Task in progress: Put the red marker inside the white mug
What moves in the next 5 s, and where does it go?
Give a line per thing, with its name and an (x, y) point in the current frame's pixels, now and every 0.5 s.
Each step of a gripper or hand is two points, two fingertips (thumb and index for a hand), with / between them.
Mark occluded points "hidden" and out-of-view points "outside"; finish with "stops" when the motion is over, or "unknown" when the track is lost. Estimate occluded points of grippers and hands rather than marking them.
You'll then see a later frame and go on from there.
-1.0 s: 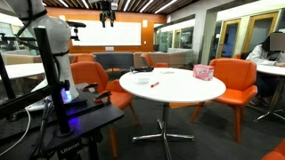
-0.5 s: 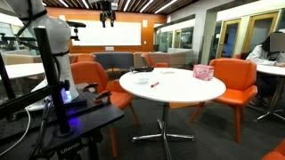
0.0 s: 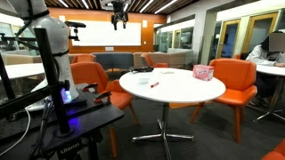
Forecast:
red marker: (155, 85) (155, 85) (155, 85) (155, 85) (155, 85) (155, 85) (155, 85) (155, 85) (155, 85) (155, 84) (151, 76)
human hand: (281, 64)/(283, 65) (282, 44)/(283, 42) (283, 45)/(283, 43) (283, 45)/(283, 42) (280, 44)/(280, 42) (277, 48)/(277, 46) (282, 64)/(283, 65) (281, 64)/(283, 65) (281, 64)/(283, 65) (280, 46)/(280, 43) (281, 62)/(283, 62)
gripper: (125, 29)/(116, 30) (146, 39)/(135, 40) (153, 56)/(142, 56) (153, 61)/(142, 60) (153, 64)/(143, 62) (157, 76)/(147, 74) (160, 82)/(150, 80) (159, 85)/(150, 83) (156, 86)/(154, 86) (156, 86)/(154, 85) (152, 78)/(150, 78)

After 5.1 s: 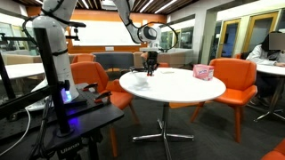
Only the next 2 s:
red marker: (150, 75) (142, 70) (140, 73) (140, 75) (141, 78)
human hand: (281, 64)/(283, 65) (279, 45)/(279, 42) (279, 45)/(279, 42) (271, 47)/(270, 44) (263, 49)/(261, 46)
gripper: (151, 76)/(149, 76) (143, 70)/(140, 70) (141, 75)/(138, 74) (144, 75)/(139, 75) (150, 69)/(140, 69)

